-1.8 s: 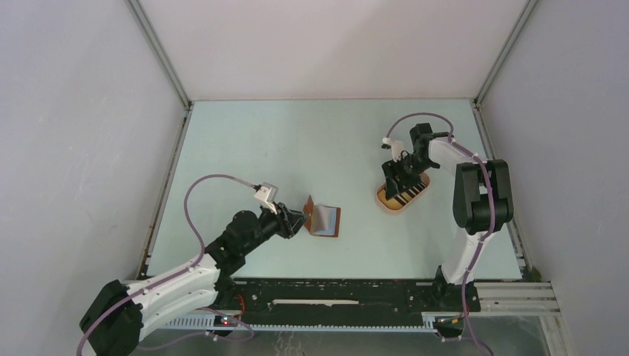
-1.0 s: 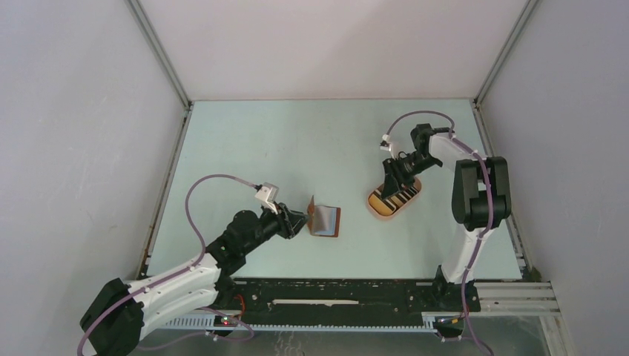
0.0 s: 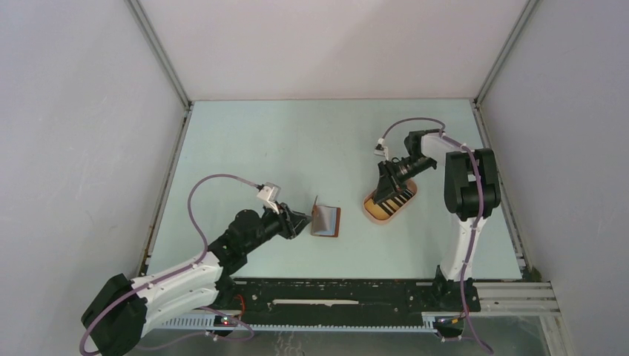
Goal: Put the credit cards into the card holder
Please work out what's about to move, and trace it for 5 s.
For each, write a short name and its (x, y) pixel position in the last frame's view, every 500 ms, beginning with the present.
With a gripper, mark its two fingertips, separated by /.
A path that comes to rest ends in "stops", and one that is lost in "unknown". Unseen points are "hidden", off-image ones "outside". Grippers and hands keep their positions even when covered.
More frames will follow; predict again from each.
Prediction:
robot's right gripper: (374, 202)/(376, 202) (386, 194)/(397, 189) (382, 198)/(394, 192) (377, 203)/(386, 199) (374, 209)/(382, 207) (378, 204)/(383, 204) (383, 202)/(387, 202) (387, 200)/(389, 200) (388, 199)/(391, 199) (395, 197)/(395, 197) (396, 189)/(396, 189)

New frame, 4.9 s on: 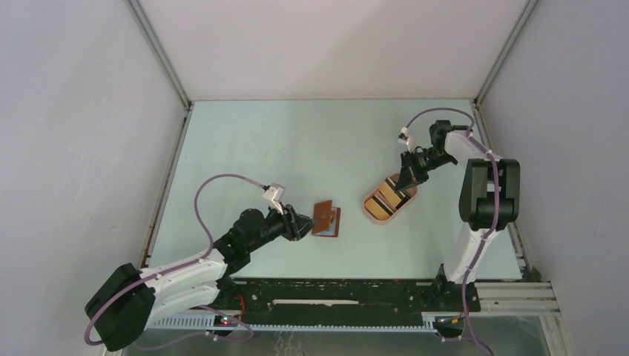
robot's right gripper: (396, 190)/(396, 190) (395, 189)/(395, 189) (392, 192)/(392, 192) (387, 197)/(387, 197) (387, 203)/(387, 203) (379, 205)/(382, 204) (379, 202)/(381, 202) (382, 200)/(383, 200) (385, 200)/(385, 200) (382, 203)/(382, 203) (374, 207)/(376, 207)

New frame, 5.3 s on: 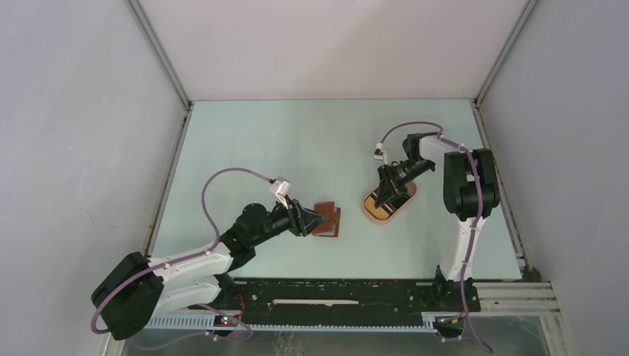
black credit card: (394, 198) (394, 198) (395, 197) (395, 196) (396, 191) (397, 186) (382, 183) (372, 182) stops
robot's left gripper: (319, 214)/(326, 218) (319, 214)/(326, 218) (319, 214)/(326, 218) (319, 214)/(326, 218) (319, 214)/(326, 217) (317, 216)/(325, 220) (319, 221)/(332, 228) (311, 214)/(332, 225) (317, 218)/(338, 229) (322, 219)/(335, 227) (322, 219)/(326, 220)
robot's right gripper: (376, 206)/(378, 206) (381, 204)/(383, 204) (384, 202)/(386, 203) (388, 201)/(389, 201) (391, 199)/(391, 199) (402, 186)/(402, 186) (395, 181)/(395, 181) (375, 189)/(375, 189) (382, 186)/(382, 186) stops

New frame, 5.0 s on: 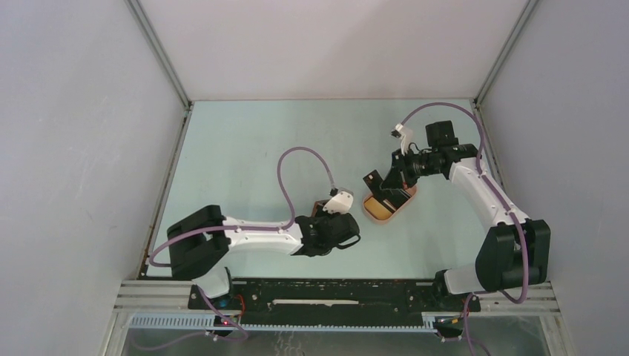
black credit card: (376, 184) (369, 190) (354, 200) (339, 213) (340, 212) (348, 217) (348, 222) stops
robot's left gripper: (322, 219)/(325, 220) (315, 220)/(315, 220) (311, 218)/(311, 218) (308, 224)/(308, 224) (300, 228)/(300, 228) stops
robot's right gripper: (381, 187)/(381, 187) (372, 191)/(372, 191) (351, 202)/(351, 202) (338, 217)/(338, 217) (344, 209)/(344, 209) (351, 217)/(351, 217) stops

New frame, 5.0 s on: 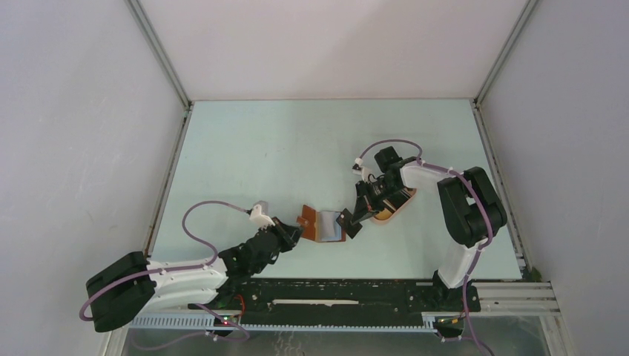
black credit card: (349, 223) (344, 225) (335, 226) (332, 223) (331, 224) (330, 224) (330, 224) (330, 224) (329, 225) stops
robot's left gripper: (302, 228)/(302, 228) (303, 228)/(303, 228) (306, 231)/(306, 231) (306, 235)/(310, 234) (292, 231)/(304, 229) (309, 231)/(318, 230) (319, 230)/(328, 226) (317, 228)/(322, 222) (320, 222)/(323, 218) stops
robot's right gripper: (352, 222)/(352, 222) (346, 226)/(346, 226) (337, 224)/(337, 224) (335, 223)/(335, 223) (334, 223)/(334, 223) (333, 224)/(333, 224) (333, 222)/(333, 222) (332, 222)/(332, 222) (332, 223)/(332, 223) (332, 224)/(332, 224) (336, 221)/(340, 223)

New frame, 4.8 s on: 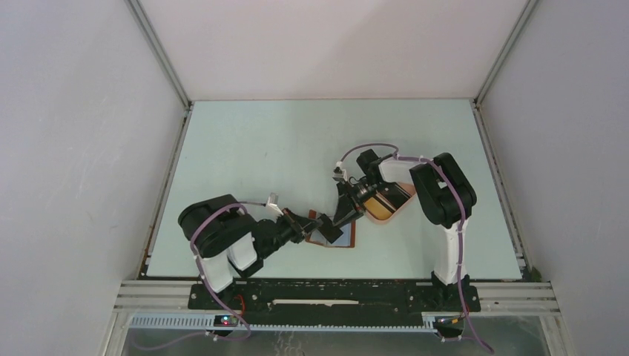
black credit card: (328, 228) (323, 231) (319, 229) (316, 228) (315, 229) (315, 229) (318, 230) (322, 231) (326, 231) stops
robot's left gripper: (321, 220)/(321, 220) (318, 222)/(318, 222) (313, 219)/(313, 219) (310, 218)/(310, 218) (310, 219)/(310, 219) (308, 222)/(308, 222) (312, 221)/(312, 221) (318, 222)/(318, 222) (320, 222)/(320, 222) (322, 220)/(322, 220) (325, 221)/(325, 221)
robot's right gripper: (334, 222)/(338, 225) (335, 219)/(335, 219) (338, 225)/(338, 225) (338, 226)/(338, 226) (338, 226)/(338, 226) (338, 226)/(338, 226) (339, 226)/(339, 226) (339, 227)/(339, 227) (342, 226)/(342, 226) (358, 228)/(359, 227) (359, 230)/(360, 228)

